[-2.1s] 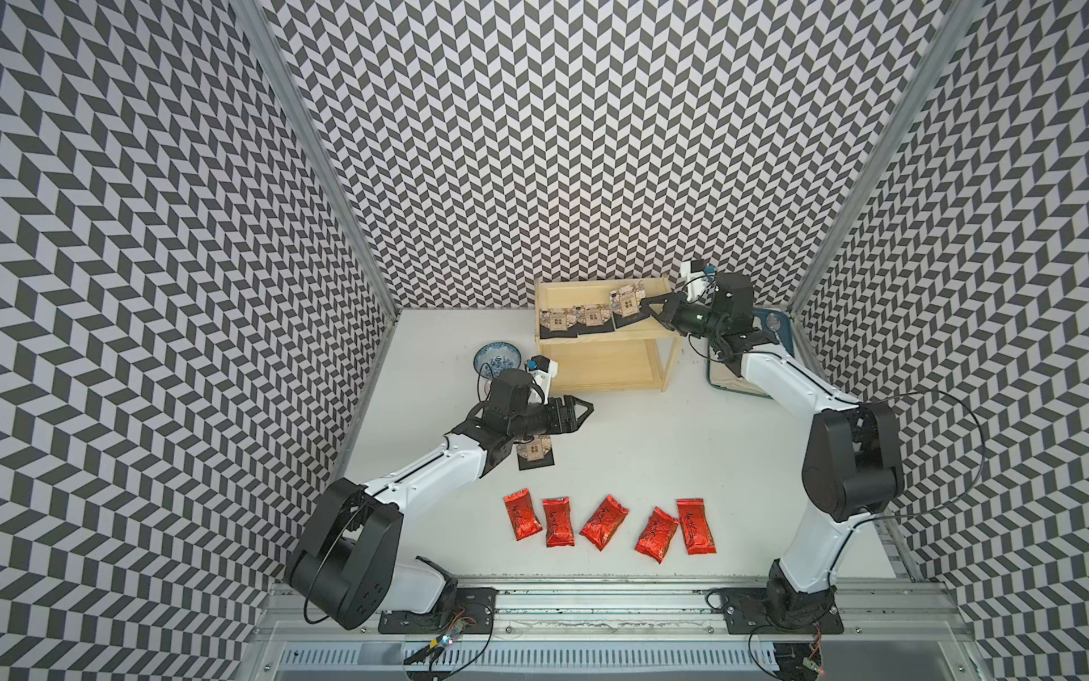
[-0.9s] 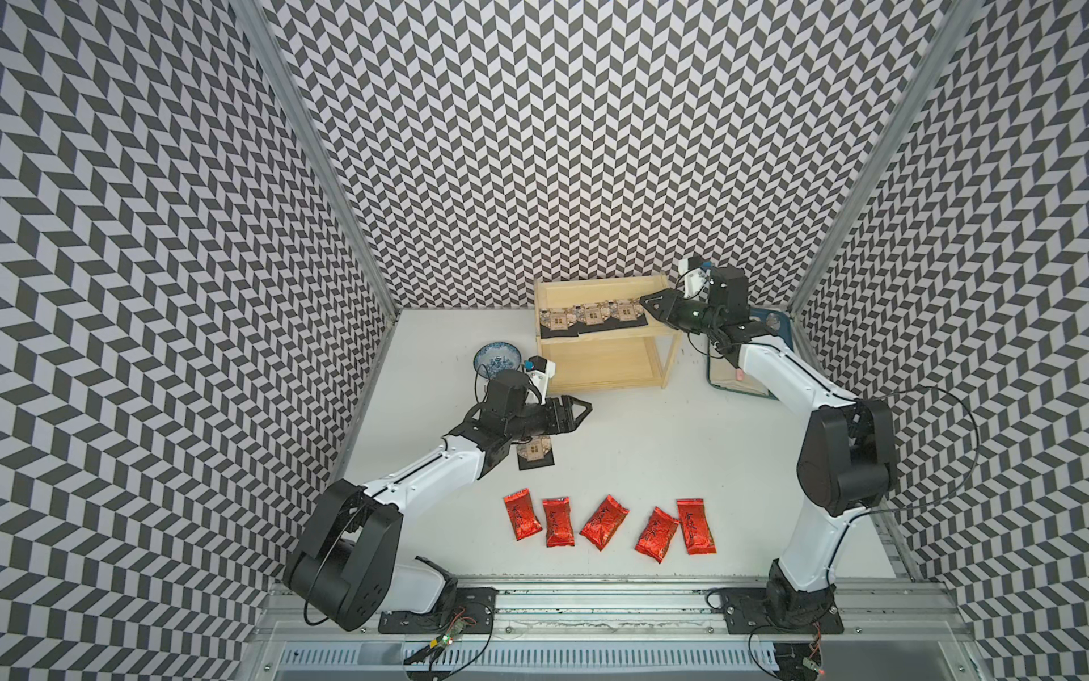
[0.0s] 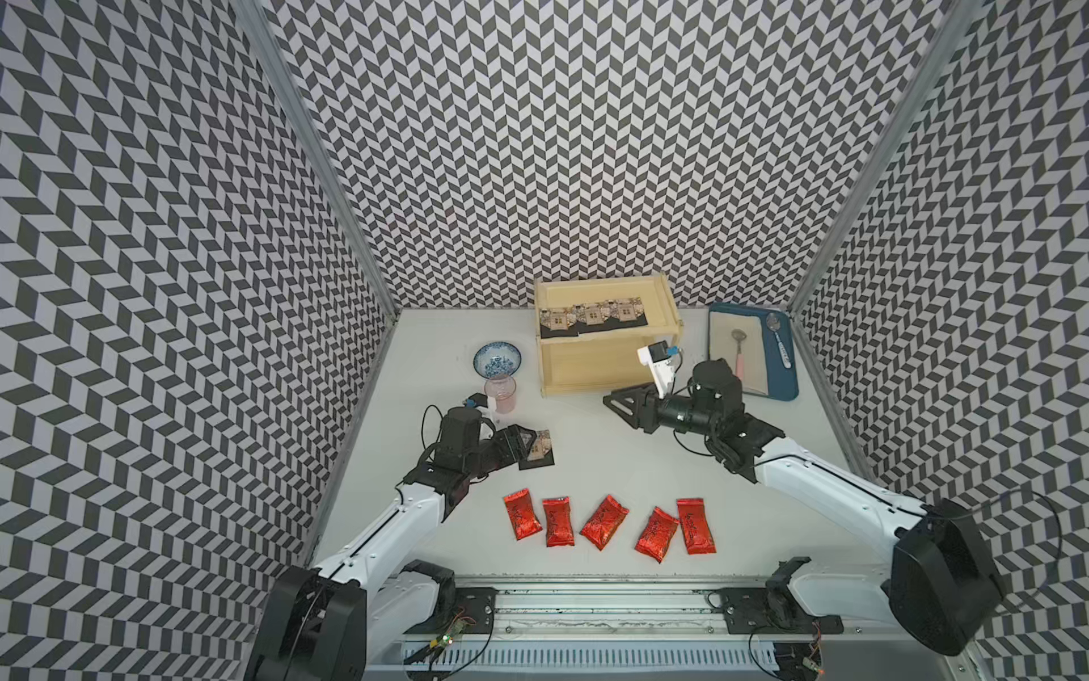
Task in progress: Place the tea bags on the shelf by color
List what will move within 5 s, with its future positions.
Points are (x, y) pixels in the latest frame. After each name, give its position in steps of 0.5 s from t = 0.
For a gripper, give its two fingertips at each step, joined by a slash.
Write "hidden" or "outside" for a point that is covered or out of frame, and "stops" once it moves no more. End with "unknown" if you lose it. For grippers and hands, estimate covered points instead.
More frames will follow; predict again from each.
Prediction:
black and beige tea bag: (534, 449) (536, 449) (540, 447) (544, 445) (548, 444) (556, 447) (568, 453) stops
left gripper: (536, 434)/(524, 458) (536, 441)/(524, 464) (539, 443)/(529, 465) (539, 443)/(532, 461) (544, 442)/(537, 460) (553, 441)/(546, 462) (563, 442)/(555, 465) stops
right gripper: (602, 398)/(628, 424) (589, 445)/(613, 465) (578, 446)/(603, 467) (561, 444)/(584, 465) (557, 443)/(578, 466) (565, 448)/(585, 471) (578, 455)/(599, 477) (587, 438)/(609, 460) (585, 445)/(607, 463) stops

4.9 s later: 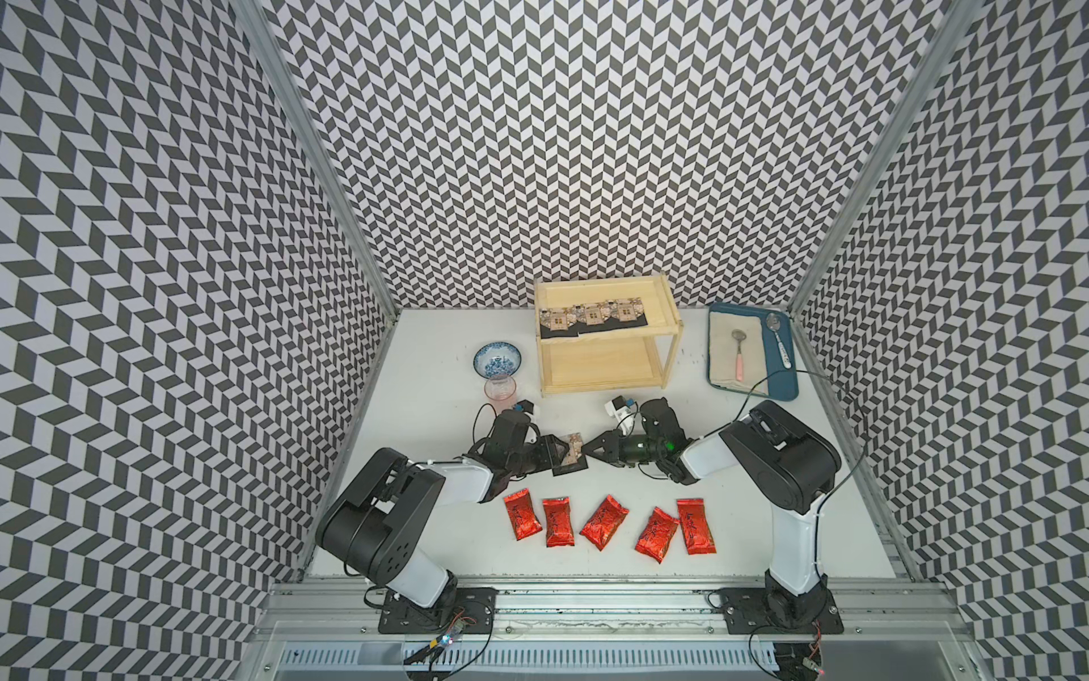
black and beige tea bag: (568, 453) (567, 453) (567, 453) (582, 426) (627, 353) (660, 299) stops
left gripper: (568, 444)/(558, 465) (568, 444)/(558, 465) (567, 444)/(556, 465) (554, 409)/(542, 435) (562, 394)/(548, 420) stops
right gripper: (582, 448)/(602, 463) (578, 448)/(589, 456) (578, 448)/(582, 453) (594, 419)/(595, 424) (640, 348)/(642, 353) (674, 301)/(675, 304) (672, 296)/(674, 301) (673, 293)/(675, 299) (675, 288)/(678, 298) (677, 291)/(686, 305) (674, 291)/(686, 306)

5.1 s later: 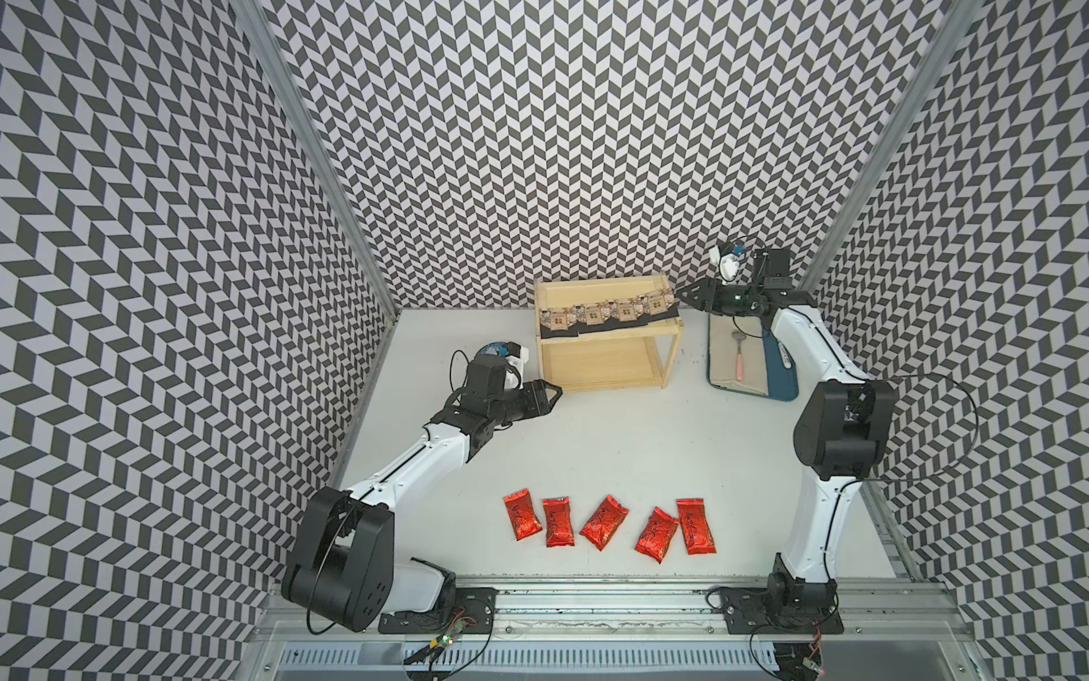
left gripper: (563, 390)/(550, 414) (563, 390)/(550, 414) (563, 390)/(549, 414) (561, 390)/(548, 414) (559, 393)/(545, 417) (551, 401)/(538, 427) (538, 422)/(525, 448) (523, 453)/(509, 475) stops
right gripper: (674, 291)/(686, 306) (668, 295)/(682, 310) (668, 295)/(681, 310) (665, 296)/(679, 312) (666, 299)/(680, 317) (670, 308)/(683, 334) (639, 374)/(659, 404) (569, 506)/(600, 533) (562, 538)/(589, 565) (563, 523)/(585, 549) (563, 508)/(580, 534)

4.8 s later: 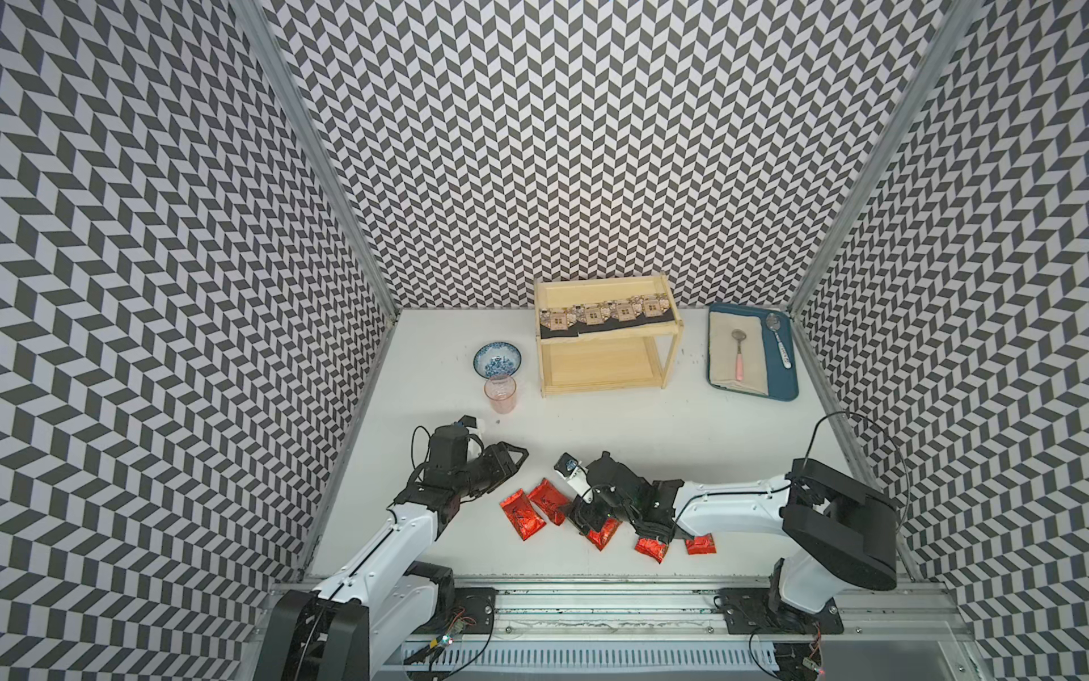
red tea bag: (551, 501) (551, 501) (551, 492) (553, 487) (555, 481) (557, 472) (558, 449) (565, 436) stops
left gripper: (529, 451)/(514, 473) (529, 451)/(514, 473) (534, 453)/(517, 473) (536, 460)/(523, 476) (538, 466)/(529, 478) (539, 468)/(535, 476) (538, 451)/(536, 456) (544, 441)/(543, 444) (548, 439)/(546, 443) (549, 438)/(547, 443) (550, 439)/(543, 451)
right gripper: (565, 507)/(582, 533) (560, 511)/(577, 536) (556, 501)/(575, 524) (559, 493)/(579, 515) (561, 485)/(582, 506) (567, 472)/(590, 494) (585, 443)/(611, 468) (590, 443)/(616, 460) (589, 436)/(609, 449) (589, 435)/(598, 442) (592, 435)/(596, 440)

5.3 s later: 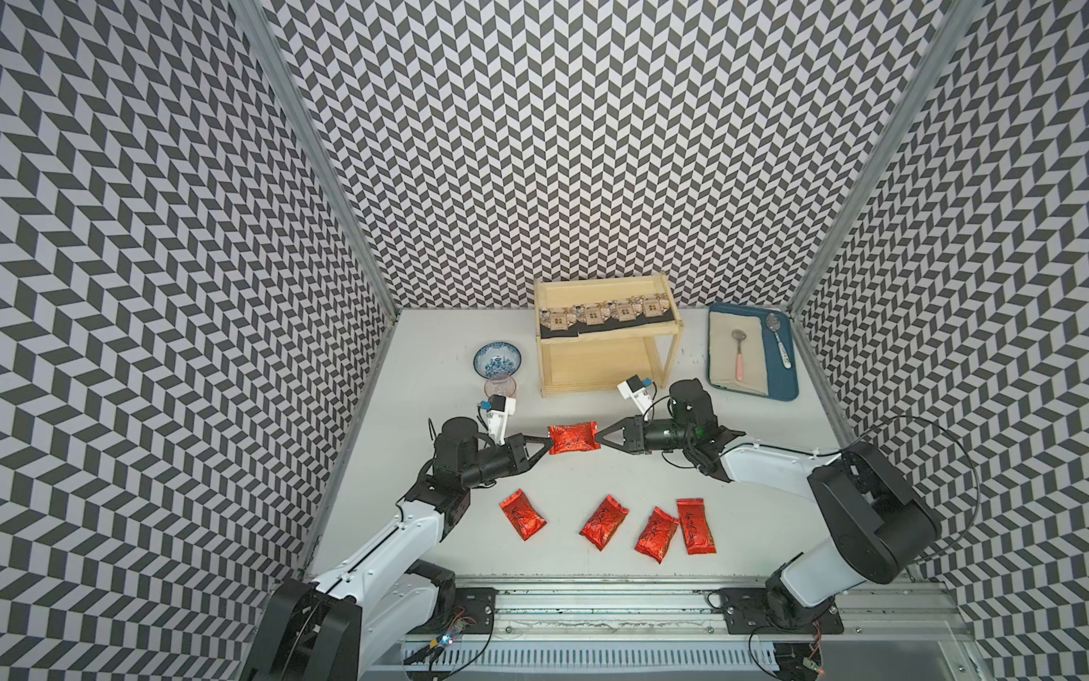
red tea bag: (573, 438) (583, 403) (592, 369) (572, 370) (561, 363) stops
left gripper: (551, 441)/(538, 458) (540, 425)/(528, 445) (529, 409)/(517, 432) stops
right gripper: (596, 436)/(597, 441) (601, 410)/(603, 415) (606, 385)/(609, 390) (582, 383)/(586, 387) (571, 376)/(574, 380) (569, 379)/(572, 383) (563, 379)/(567, 385) (562, 374)/(568, 387) (572, 365)/(581, 388) stops

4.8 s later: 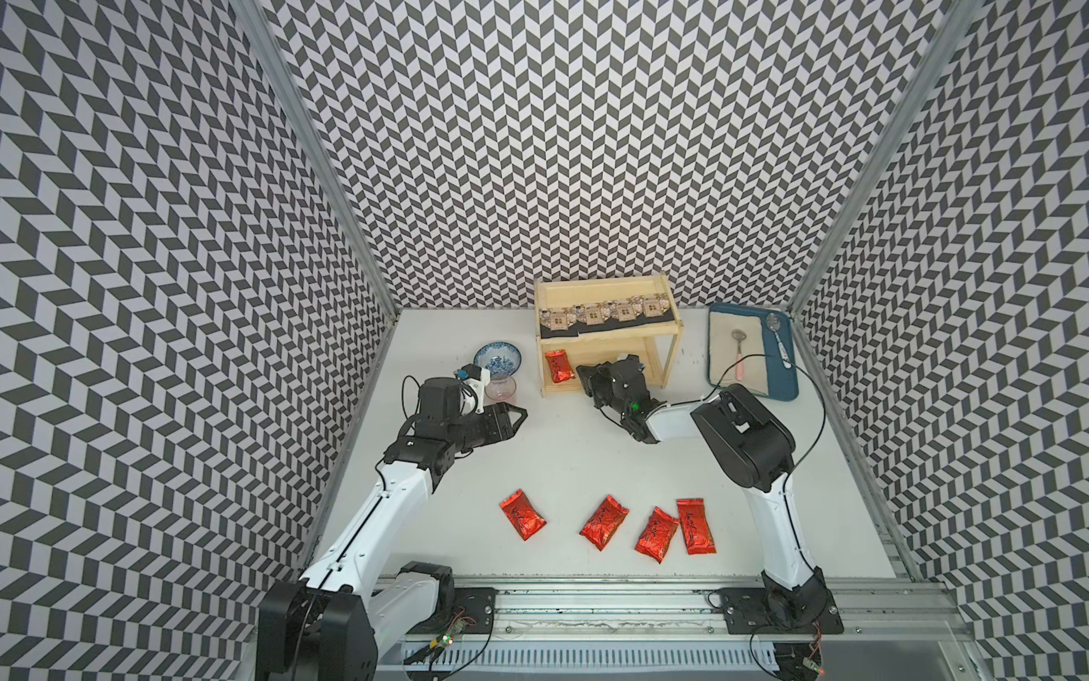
red tea bag: (604, 523) (604, 523) (604, 523) (604, 523) (604, 523) (604, 523) (604, 523) (604, 522) (609, 507) (613, 492) (618, 480)
left gripper: (528, 410)/(514, 434) (528, 410)/(514, 434) (528, 410)/(514, 434) (528, 410)/(514, 434) (528, 410)/(514, 434) (542, 428)/(527, 453) (558, 436)/(543, 460) (561, 441)/(546, 465) (561, 445)/(545, 468) stops
right gripper: (575, 366)/(585, 392) (575, 369)/(583, 393) (572, 368)/(582, 392) (571, 368)/(581, 392) (582, 376)/(596, 402) (597, 405)/(613, 431) (612, 455)/(638, 488) (606, 515)/(631, 544) (605, 507)/(626, 536) (604, 500)/(622, 527) (604, 490)/(618, 518)

